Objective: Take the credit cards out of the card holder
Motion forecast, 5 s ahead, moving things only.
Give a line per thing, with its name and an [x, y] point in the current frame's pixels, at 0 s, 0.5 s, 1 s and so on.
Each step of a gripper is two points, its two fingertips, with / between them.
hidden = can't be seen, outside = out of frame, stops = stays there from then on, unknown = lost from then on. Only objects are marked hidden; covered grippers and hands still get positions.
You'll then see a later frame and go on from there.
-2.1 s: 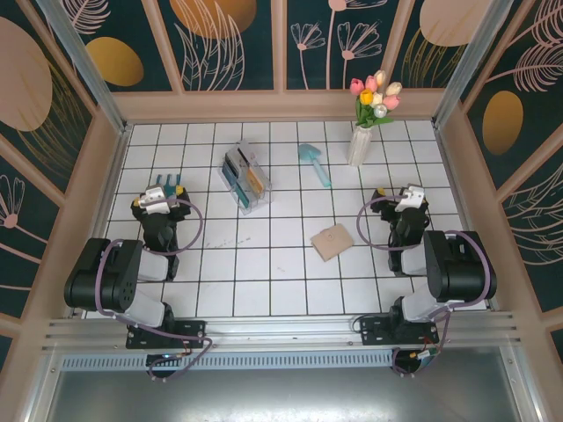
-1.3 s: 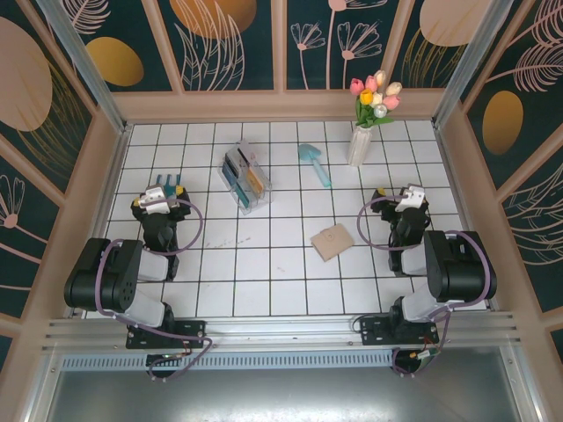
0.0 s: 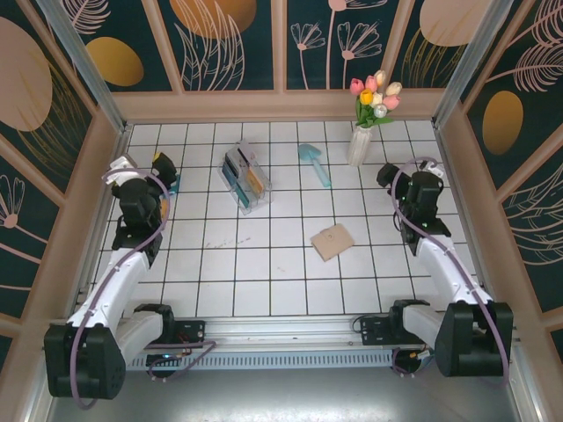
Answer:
tan card holder: [333, 242] [333, 242] [329, 244] [278, 241] [276, 239] [297, 244] [323, 254] [302, 262] [294, 265] [294, 265] [300, 239]
robot's left gripper: [129, 174]/[157, 156] [163, 184]/[188, 171] [162, 186]/[188, 173] [170, 191]/[195, 178] [166, 197]/[191, 182] [174, 200]/[199, 186] [200, 213]/[224, 203] [205, 219]/[229, 207] [202, 223]/[225, 211] [196, 230]/[220, 217] [197, 231]/[220, 217]
robot's right gripper: [390, 168]/[414, 184] [341, 201]/[361, 219] [317, 221]/[342, 236] [266, 220]/[290, 232] [255, 222]/[272, 227] [285, 226]/[301, 231] [326, 237]/[344, 244] [313, 255]/[331, 261] [285, 245]/[310, 245] [277, 263]/[299, 258] [288, 230]/[311, 232]

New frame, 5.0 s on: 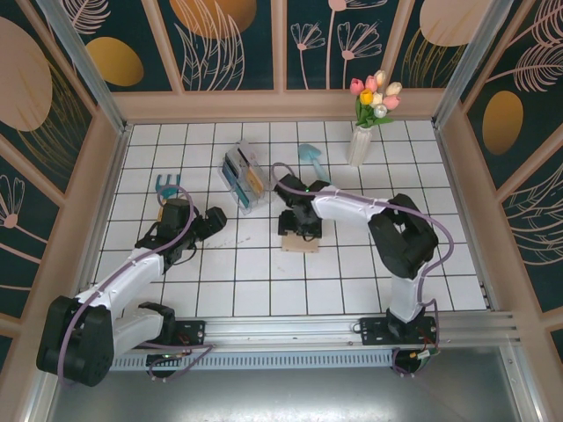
tan card holder: [300, 239] [303, 235] [302, 232] [299, 231] [296, 232] [289, 233] [285, 234] stops
robot's left gripper: [196, 231]/[220, 217] [201, 232]/[224, 218] [221, 238]/[239, 226] [260, 250]/[272, 243] [270, 238]/[277, 233] [265, 244]/[270, 240] [273, 241]/[277, 239] [275, 244]/[278, 243] [275, 244]/[277, 243] [274, 241]/[277, 240] [281, 237]/[285, 235]
robot's right gripper: [287, 233]/[309, 234] [292, 219]/[319, 223] [295, 228]/[320, 234] [300, 234]/[322, 243] [305, 225]/[316, 228] [291, 236]/[301, 237] [287, 223]/[298, 224] [286, 229]/[299, 229] [288, 231]/[299, 231] [290, 232]/[298, 233] [296, 227]/[308, 229]

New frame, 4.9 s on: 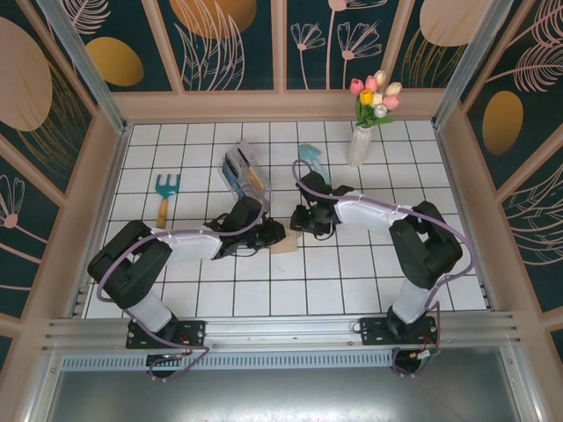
robot's left gripper: [282, 236]/[285, 234] [279, 241]/[282, 239] [278, 240]/[282, 238] [275, 239]/[281, 236] [255, 225]/[272, 217] [250, 230]/[267, 221] [262, 230]/[269, 227] [269, 234]/[278, 229] [269, 234]/[277, 230] [288, 230]/[296, 227] [301, 234]/[310, 231]
robot's right gripper: [296, 227]/[307, 230] [304, 231]/[310, 232] [295, 230]/[302, 231] [296, 230]/[297, 230] [293, 218]/[294, 218] [291, 219]/[292, 219] [311, 223]/[312, 223] [316, 228]/[317, 228] [317, 230]/[318, 230] [315, 228]/[323, 229] [326, 205]/[334, 210]

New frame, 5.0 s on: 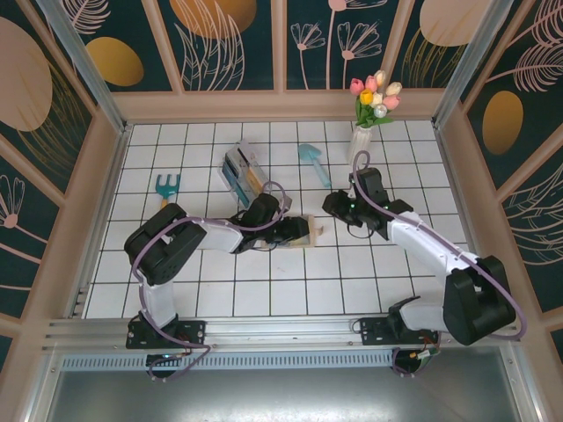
robot's left gripper: [301, 234]/[310, 231] [300, 235]/[301, 235] [282, 221]/[282, 221] [266, 228]/[266, 228] stops
robot's right gripper: [326, 205]/[335, 210] [307, 218]/[310, 219] [303, 223]/[306, 225] [287, 223]/[290, 225] [288, 230]/[291, 232] [287, 231]/[291, 233] [288, 231]/[290, 232] [287, 230]/[290, 231] [287, 230]/[290, 232] [287, 231]/[289, 232] [293, 231]/[294, 232]

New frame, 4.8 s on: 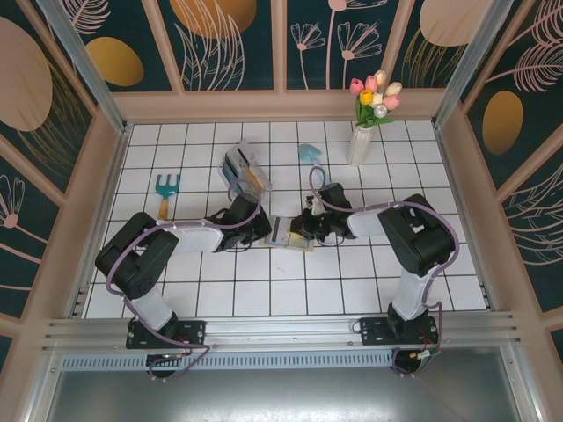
white credit card with black stripe: [281, 230] [282, 231] [282, 231] [282, 231] [282, 230] [282, 230] [287, 231] [293, 233] [303, 228] [305, 210] [295, 189]
robot's left gripper: [267, 228]/[267, 228] [267, 228]/[267, 228] [272, 225]/[273, 225] [273, 230]/[273, 230] [273, 230]/[273, 230] [273, 230]/[273, 230] [268, 231]/[269, 231] [269, 231]/[269, 231] [269, 231]/[269, 231] [267, 213]/[275, 211] [257, 189]/[275, 183]
robot's right gripper: [289, 230]/[290, 231] [295, 232]/[296, 233] [292, 230]/[296, 233] [291, 231]/[295, 233] [288, 230]/[291, 233] [287, 230]/[289, 231] [292, 232]/[293, 233] [299, 234]/[300, 234] [310, 231]/[310, 232] [314, 213]/[315, 214] [305, 190]/[305, 190]

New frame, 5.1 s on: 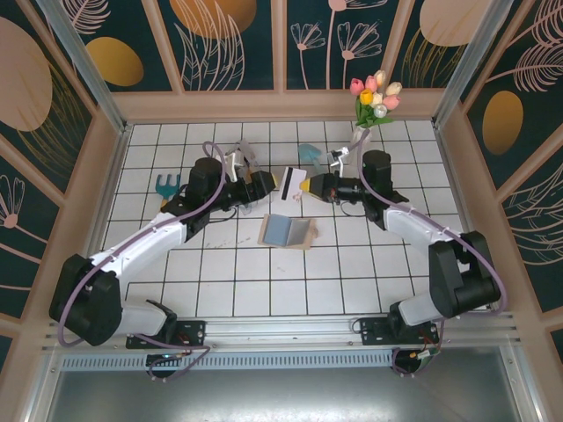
white credit card with black stripe: [293, 185] [285, 177] [281, 177] [265, 174] hidden hidden hidden hidden hidden hidden hidden
robot's left gripper: [259, 188]/[276, 181] [275, 180]/[281, 175] [276, 183]/[277, 182] [271, 185]/[271, 185] [231, 158]/[232, 158] [240, 151]/[240, 151] [245, 153]/[246, 153] [246, 154]/[246, 154] [245, 150]/[246, 150] [244, 154]/[245, 153] [244, 157]/[246, 156]
robot's right gripper: [301, 186]/[301, 186] [293, 177]/[293, 177] [290, 178]/[290, 178] [288, 179]/[291, 185] [299, 186]/[308, 194] [301, 190]/[311, 198] stops

